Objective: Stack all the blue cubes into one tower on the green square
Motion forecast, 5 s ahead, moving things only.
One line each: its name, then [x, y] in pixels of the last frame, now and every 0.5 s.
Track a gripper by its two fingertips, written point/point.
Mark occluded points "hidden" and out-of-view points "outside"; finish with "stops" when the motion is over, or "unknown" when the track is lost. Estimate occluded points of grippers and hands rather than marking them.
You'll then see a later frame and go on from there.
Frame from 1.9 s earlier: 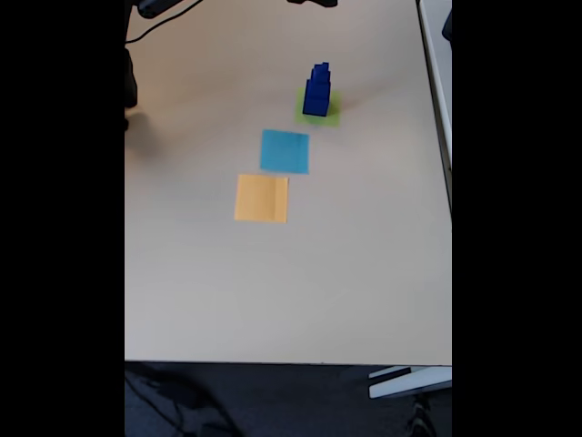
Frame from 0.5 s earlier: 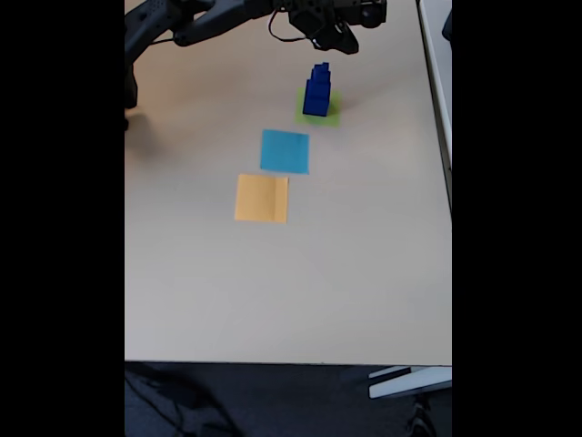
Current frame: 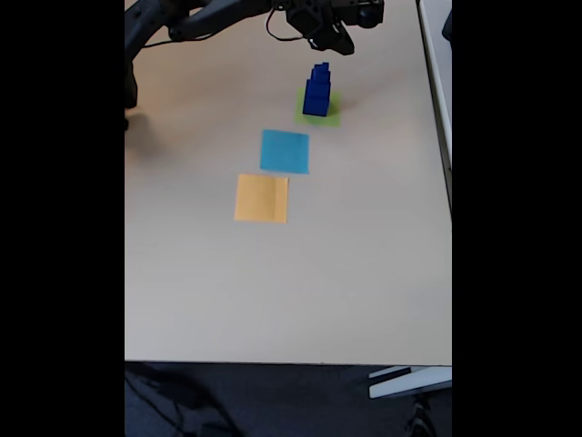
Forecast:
gripper: [355, 50]/[355, 50] [346, 52]/[346, 52] [344, 54]/[344, 54] [342, 59]/[342, 59] [342, 60]/[342, 60] [341, 60]/[341, 60] [339, 61]/[339, 61] stops

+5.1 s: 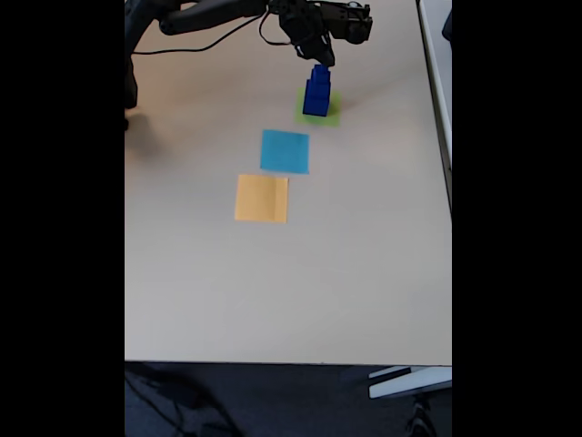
gripper: [336, 63]/[336, 63] [334, 64]/[334, 64] [334, 64]/[334, 64] [334, 64]/[334, 64] [350, 47]/[350, 47] [339, 54]/[339, 54] [330, 53]/[330, 53] [319, 52]/[319, 52] [311, 57]/[311, 57] [308, 60]/[308, 60] [307, 61]/[307, 61]

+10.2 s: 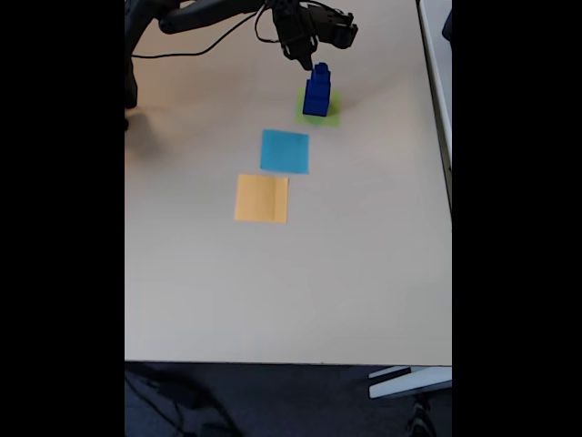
gripper: [312, 68]/[312, 68] [313, 66]/[313, 66] [313, 66]/[313, 66] [313, 66]/[313, 66] [312, 66]/[312, 66] [312, 66]/[312, 66] [307, 70]/[307, 70] [305, 68]/[305, 68] [307, 60]/[307, 60] [304, 64]/[304, 64] [300, 67]/[300, 67]

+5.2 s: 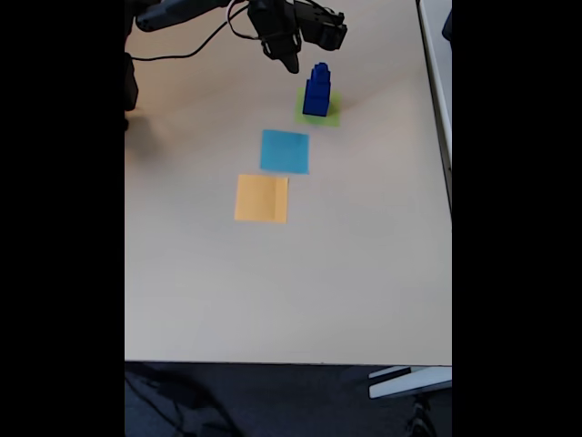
gripper: [299, 70]/[299, 70] [295, 74]/[295, 74] [300, 75]/[300, 75] [309, 81]/[309, 81] [314, 84]/[314, 84] [318, 85]/[318, 85] [324, 80]/[324, 80] stops

